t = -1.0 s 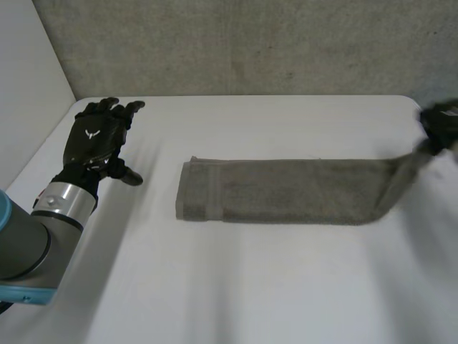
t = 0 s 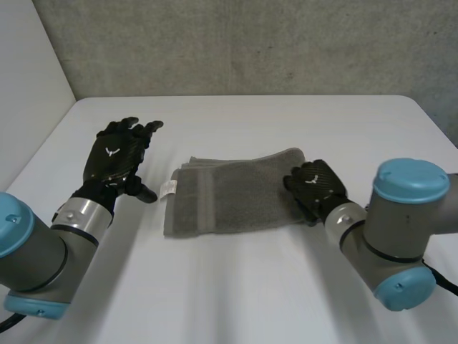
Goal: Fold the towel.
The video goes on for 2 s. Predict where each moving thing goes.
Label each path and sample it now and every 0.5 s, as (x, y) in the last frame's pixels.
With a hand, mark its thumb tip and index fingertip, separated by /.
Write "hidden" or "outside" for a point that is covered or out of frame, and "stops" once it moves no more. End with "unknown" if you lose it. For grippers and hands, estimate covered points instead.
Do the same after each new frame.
grey towel: (238, 194) (241, 193) (268, 205) (268, 220) (263, 225)
left hand: (155, 199)/(162, 124) (161, 206)/(169, 132) (164, 194)/(175, 115) (184, 161)/(188, 73) (210, 216)/(215, 141)
right hand: (304, 215)/(286, 181) (311, 214)/(296, 185) (321, 223)/(306, 198) (244, 230)/(225, 203) (308, 216)/(273, 148)

